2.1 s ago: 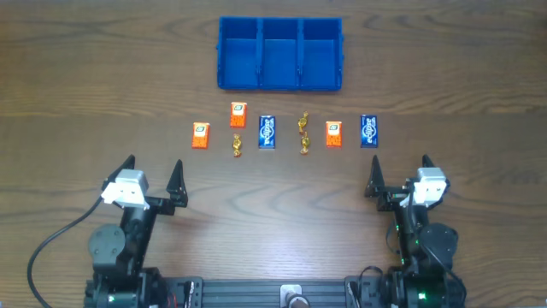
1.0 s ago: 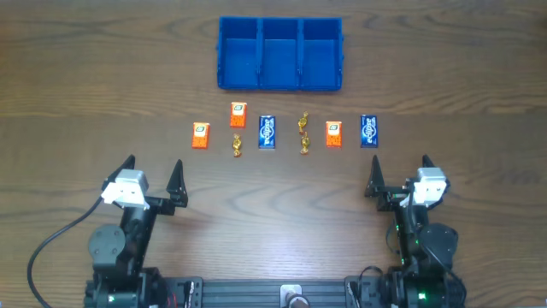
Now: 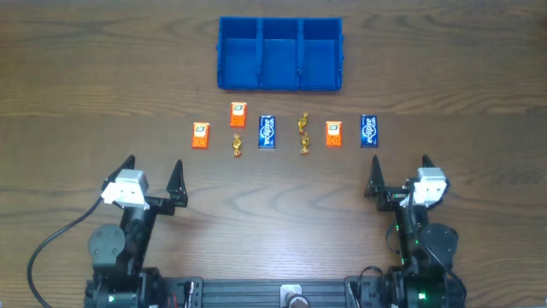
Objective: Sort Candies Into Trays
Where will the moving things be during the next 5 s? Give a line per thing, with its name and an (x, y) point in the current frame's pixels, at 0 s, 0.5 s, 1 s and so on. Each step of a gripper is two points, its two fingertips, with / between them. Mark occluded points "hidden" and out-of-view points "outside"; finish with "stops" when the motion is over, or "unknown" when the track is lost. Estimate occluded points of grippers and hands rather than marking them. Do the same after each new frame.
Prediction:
orange Tic Tac box: (200, 135) (200, 135) (200, 135) (200, 135) hidden hidden hidden hidden hidden (215, 33) hidden
robot's left gripper: (141, 151)/(185, 160) (145, 158)/(188, 164) (143, 125)/(186, 127) (179, 122)/(215, 126) (188, 124)/(222, 130) (191, 126)/(223, 132) (194, 126)/(221, 131) (201, 129)/(214, 131) (200, 117)/(213, 118) (220, 9)/(237, 11) (242, 38)/(255, 39)

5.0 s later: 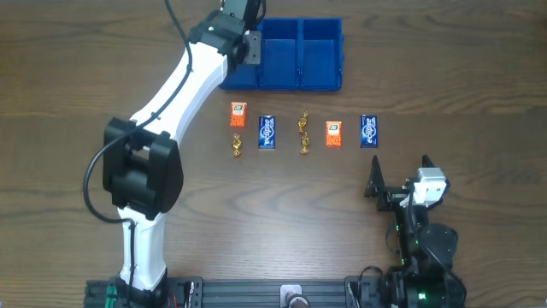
robot's left gripper: (242, 38)/(255, 39) (235, 40)/(248, 40) (238, 45)/(251, 46) (240, 43)/(253, 44) (227, 42)/(264, 43) (221, 41)/(265, 44) (228, 93)/(266, 96) (229, 110)/(265, 113) (223, 108)/(257, 110) (227, 110)/(258, 111) (231, 110)/(256, 111)

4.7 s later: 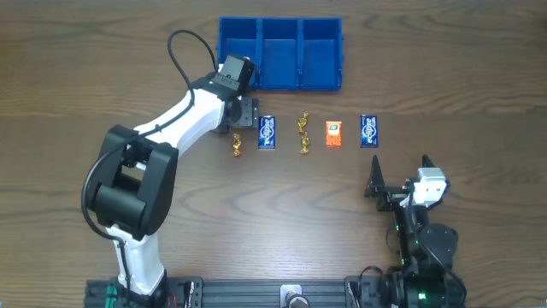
robot's left gripper: (228, 109)/(257, 111) (235, 110)/(252, 111) (238, 110)/(249, 111) (241, 67)/(254, 68) (234, 24)/(248, 24) (235, 44)/(249, 44) (236, 44)/(249, 44) (231, 48)/(256, 49) (228, 47)/(266, 48) (233, 39)/(278, 41) (271, 67)/(316, 74)

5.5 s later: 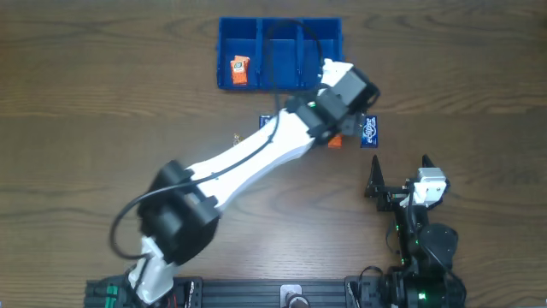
orange Tic Tac box: (333, 133) (333, 133) (333, 133) (333, 133) (336, 135) hidden hidden (240, 40) (232, 44) (240, 51) (240, 52)
robot's left gripper: (326, 103)/(365, 111) (332, 119)/(368, 123) (329, 127)/(362, 128) (330, 128)/(356, 129) (335, 129)/(350, 130) (338, 130)/(351, 131) (330, 90)/(344, 91) (239, 27)/(254, 26) (234, 32)/(248, 31) (241, 39)/(254, 39) (240, 43)/(253, 43)

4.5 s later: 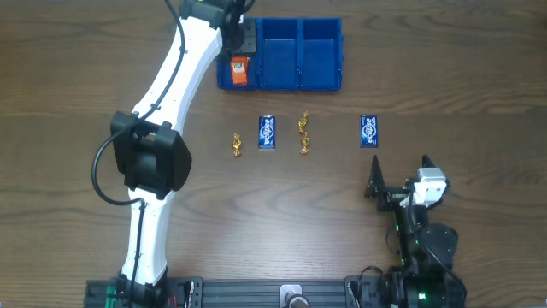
orange Tic Tac box: (240, 51) (240, 52) (240, 53) (242, 56) (247, 63) (252, 69) stops
robot's left gripper: (241, 39)/(254, 39) (240, 43)/(253, 43) (240, 40)/(253, 40) (228, 40)/(265, 40) (226, 42)/(264, 41) (189, 15)/(239, 14) (107, 115)/(164, 118) (122, 149)/(171, 154) (144, 151)/(188, 160) stops

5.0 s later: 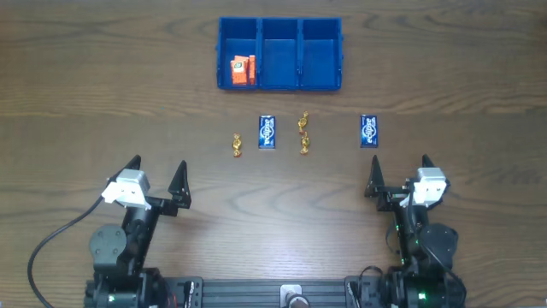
blue Eclipse gum pack: (368, 131) (368, 131) (368, 131) (368, 131) (368, 131) (368, 131) (368, 131) (368, 131) (341, 103) (299, 71) (276, 66)
robot's right gripper: (378, 154)/(425, 154) (377, 153)/(423, 152) (375, 151)/(420, 149) (378, 104)/(426, 107) (358, 115)/(397, 119) (351, 123)/(389, 125) (358, 125)/(379, 126) (364, 125)/(375, 126) (349, 110)/(362, 110) (283, 33)/(300, 33) (270, 43)/(285, 43)

